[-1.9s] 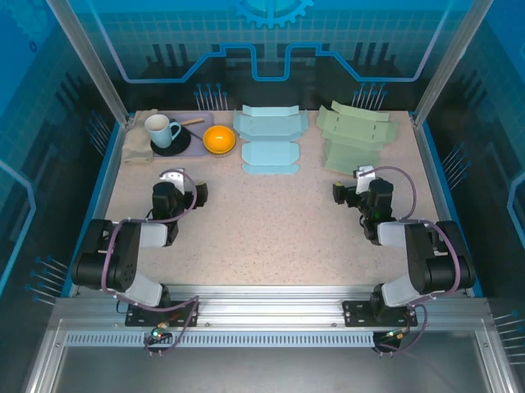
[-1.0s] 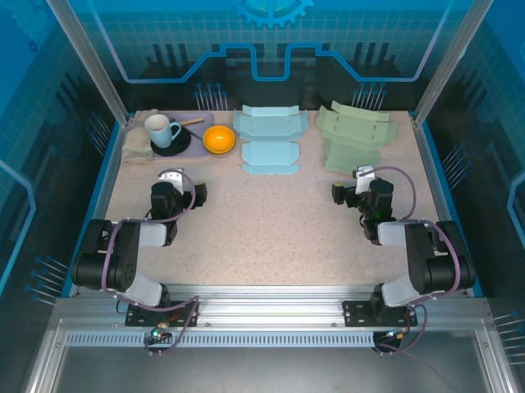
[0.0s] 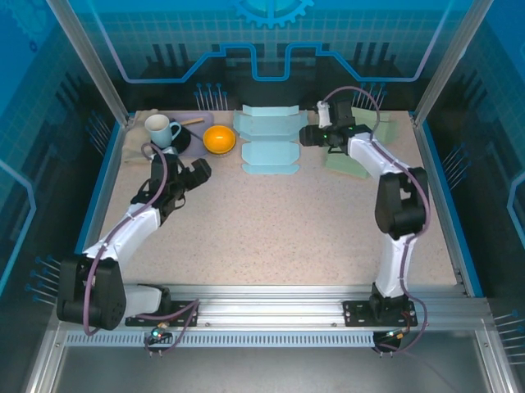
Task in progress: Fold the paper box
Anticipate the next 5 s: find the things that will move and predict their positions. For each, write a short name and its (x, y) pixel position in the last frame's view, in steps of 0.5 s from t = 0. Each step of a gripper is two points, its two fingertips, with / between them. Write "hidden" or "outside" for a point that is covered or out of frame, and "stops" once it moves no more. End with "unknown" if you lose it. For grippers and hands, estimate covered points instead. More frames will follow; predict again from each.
light blue paper box: (270, 138) (270, 138) (267, 138) (279, 147) (284, 174) (290, 201) (290, 201) (294, 192) (270, 190) (257, 190) (260, 192)
robot's left gripper: (180, 179)/(203, 166) (200, 187)/(224, 177) (204, 187)/(227, 177) (206, 182)/(230, 173) (213, 184)/(236, 175) (218, 199)/(241, 191) (239, 193)/(257, 186) (256, 174)/(256, 174) (236, 144)/(236, 144) (223, 170)/(224, 170) (225, 169)/(225, 169)
robot's right gripper: (303, 136)/(319, 135) (293, 150)/(303, 150) (291, 151)/(291, 151) (306, 153)/(306, 153) (319, 188)/(319, 188) (324, 189)/(336, 187) (318, 174)/(330, 171) (312, 162)/(326, 155) (291, 150)/(296, 134) (293, 168)/(295, 151) (289, 171)/(290, 157)

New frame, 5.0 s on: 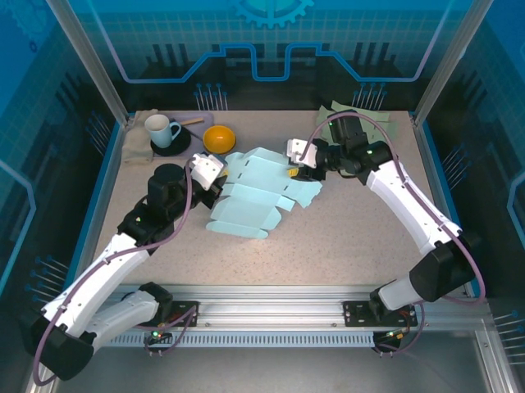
light blue paper box: (260, 192) (261, 195) (264, 196) (270, 202) (276, 208) (281, 212) (282, 211) (283, 210) (283, 212) (282, 216) (280, 216)
robot's left gripper: (225, 169)/(225, 169) (226, 171)/(227, 171) (221, 167)/(230, 175) (220, 149)/(238, 167) (239, 155)/(253, 174) (254, 165)/(265, 186) (262, 172)/(267, 180) (244, 159)/(252, 168) (240, 189)/(247, 191) (247, 199)/(261, 200) (244, 199)/(260, 199)
robot's right gripper: (289, 171)/(290, 157) (290, 170)/(290, 164) (292, 166)/(292, 166) (295, 165)/(295, 165) (293, 173)/(293, 173) (294, 177)/(294, 177) (291, 186)/(291, 186) (293, 184)/(293, 184) (303, 179)/(303, 179) (303, 183)/(303, 183) (301, 187)/(301, 187)

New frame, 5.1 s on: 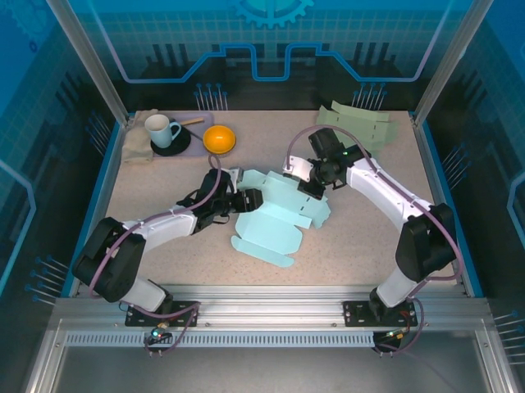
light blue paper box: (279, 216) (278, 219) (281, 217) (285, 215) (287, 219) stops
robot's left gripper: (246, 198)/(261, 197) (253, 205)/(266, 202) (239, 193)/(254, 194) (217, 198)/(232, 198) (226, 207)/(239, 208) (232, 211)/(245, 214) (239, 213)/(252, 216) (247, 211)/(260, 215) (256, 207)/(268, 210) (260, 199)/(273, 203) (262, 198)/(266, 199)
robot's right gripper: (300, 187)/(300, 187) (300, 191)/(300, 191) (303, 191)/(303, 191) (294, 178)/(294, 178) (291, 185)/(291, 185) (292, 187)/(292, 187) stops

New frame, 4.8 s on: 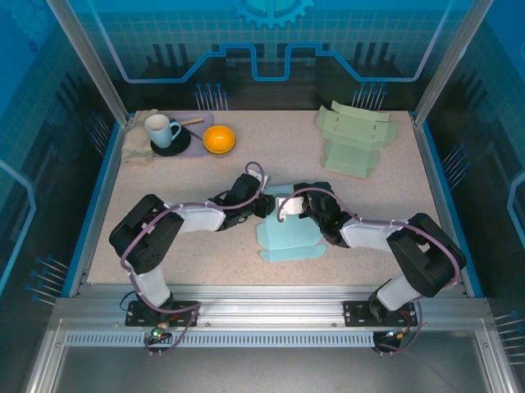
light blue paper box: (292, 220) (289, 217) (287, 215) (287, 215) (287, 216) (286, 216) (286, 216) (285, 217) (283, 217) stops
robot's left gripper: (262, 197)/(271, 200) (260, 195)/(262, 196) (256, 194)/(262, 194) (256, 197)/(265, 198) (260, 195)/(262, 195) (254, 196)/(264, 197) (247, 202)/(261, 206) (259, 197)/(268, 200) (262, 194)/(263, 195) (255, 192)/(264, 193) (255, 190)/(267, 193)

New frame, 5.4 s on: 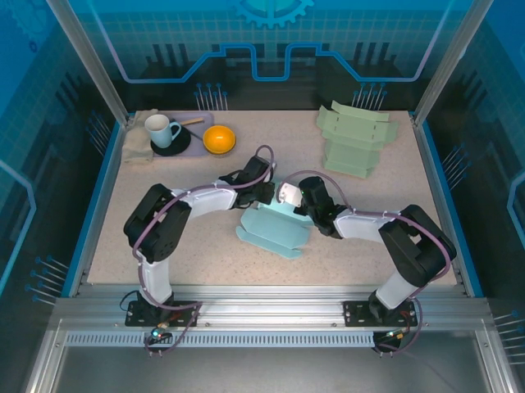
light blue paper box: (281, 217) (279, 217) (277, 217) (273, 228) (273, 227) (274, 225) (273, 226) (272, 227) (273, 224) stops
robot's left gripper: (265, 189)/(268, 190) (264, 190)/(265, 190) (256, 190)/(257, 190) (253, 197)/(255, 198) (258, 190)/(260, 191) (257, 192)/(258, 193) (256, 196)/(257, 196) (256, 194)/(257, 195) (251, 187)/(260, 190) (253, 200)/(261, 203) (256, 207)/(258, 208)
robot's right gripper: (299, 189)/(299, 189) (298, 189)/(299, 187) (296, 189)/(303, 180) (299, 176)/(308, 170) (282, 203)/(287, 196) (286, 204)/(288, 195) (292, 197)/(295, 188) (293, 202)/(295, 195) (297, 194)/(297, 194) stops

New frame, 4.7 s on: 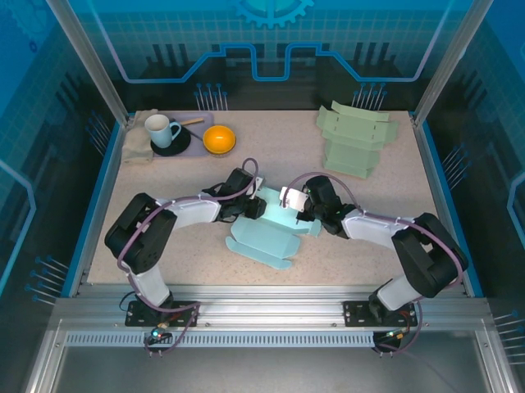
light blue paper box: (274, 226) (277, 221) (275, 221) (273, 219) (275, 219) (275, 216) (275, 214) (273, 213) (272, 215) (273, 219) (275, 220)
robot's left gripper: (254, 204)/(262, 207) (257, 204)/(258, 205) (254, 203)/(258, 204) (248, 198)/(258, 200) (259, 191)/(264, 192) (261, 191)/(263, 191) (261, 190)/(262, 191) (253, 192)/(261, 194) (240, 193)/(250, 193) (253, 195)/(260, 194) (249, 208)/(254, 205)

